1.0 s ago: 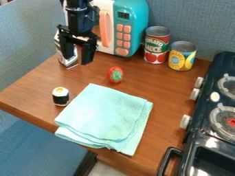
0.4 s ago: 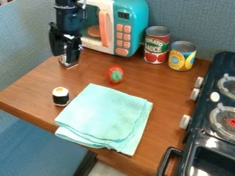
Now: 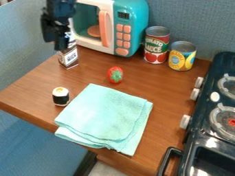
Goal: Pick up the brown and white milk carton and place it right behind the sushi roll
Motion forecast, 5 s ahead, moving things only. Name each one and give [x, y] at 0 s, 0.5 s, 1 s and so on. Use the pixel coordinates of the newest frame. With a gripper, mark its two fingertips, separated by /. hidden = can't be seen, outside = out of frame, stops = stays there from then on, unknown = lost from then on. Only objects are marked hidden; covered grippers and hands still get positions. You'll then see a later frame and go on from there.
brown and white milk carton: [66, 49] [66, 49] [66, 49] [66, 49] [66, 49] [66, 49] [66, 49] [66, 49] [62, 49] [58, 50] [56, 57]
black robot gripper: [49, 41]/[61, 49] [38, 26]/[49, 32] [37, 24]/[47, 29] [44, 28]/[55, 33] [52, 26]/[62, 32] [54, 27]/[65, 33] [56, 31]/[67, 36] [56, 34]/[68, 40] [52, 36]/[65, 42] [49, 37]/[62, 43] [46, 46]/[60, 52]

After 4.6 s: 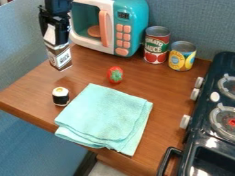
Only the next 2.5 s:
brown and white milk carton: [58, 50] [56, 59] [54, 69] [53, 72] stops
black robot gripper: [48, 37]/[61, 44] [46, 48]/[60, 54] [43, 58]/[59, 65] [47, 53]/[63, 60] [55, 38]/[71, 46] [61, 26]/[77, 35]

